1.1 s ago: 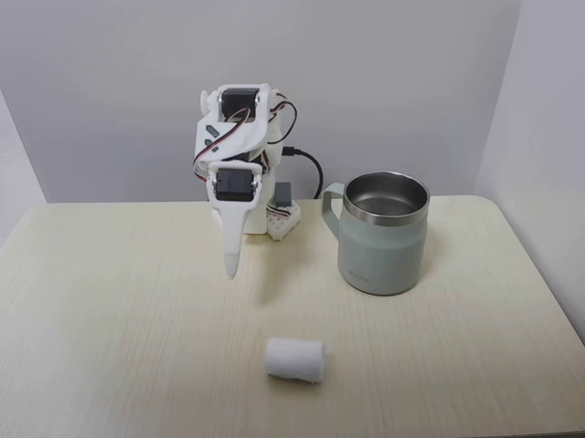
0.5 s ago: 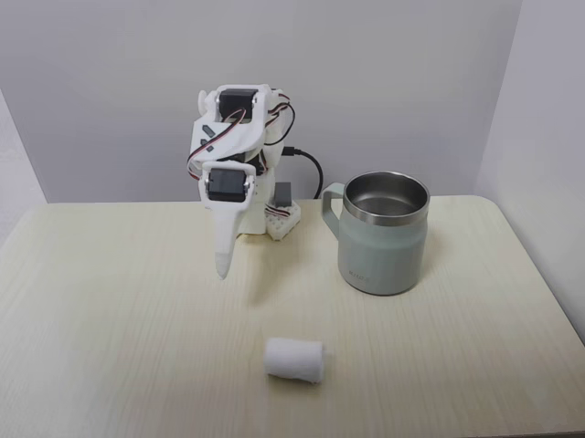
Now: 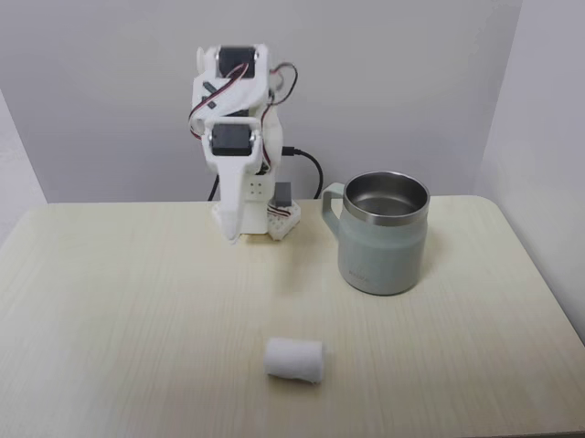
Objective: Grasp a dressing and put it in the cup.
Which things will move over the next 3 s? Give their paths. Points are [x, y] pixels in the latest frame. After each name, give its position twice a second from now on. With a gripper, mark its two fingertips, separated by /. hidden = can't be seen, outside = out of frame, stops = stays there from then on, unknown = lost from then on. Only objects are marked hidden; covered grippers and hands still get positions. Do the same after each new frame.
white gauze roll: [295, 360] [295, 360] [295, 355] [294, 324] [289, 245] [332, 206] [374, 166]
white robot gripper: [232, 243]/[233, 238] [263, 324]/[261, 297] [296, 382]/[291, 334] [293, 340]/[291, 320] [290, 263]/[288, 244] [341, 216]/[326, 207] [393, 170]/[364, 171]

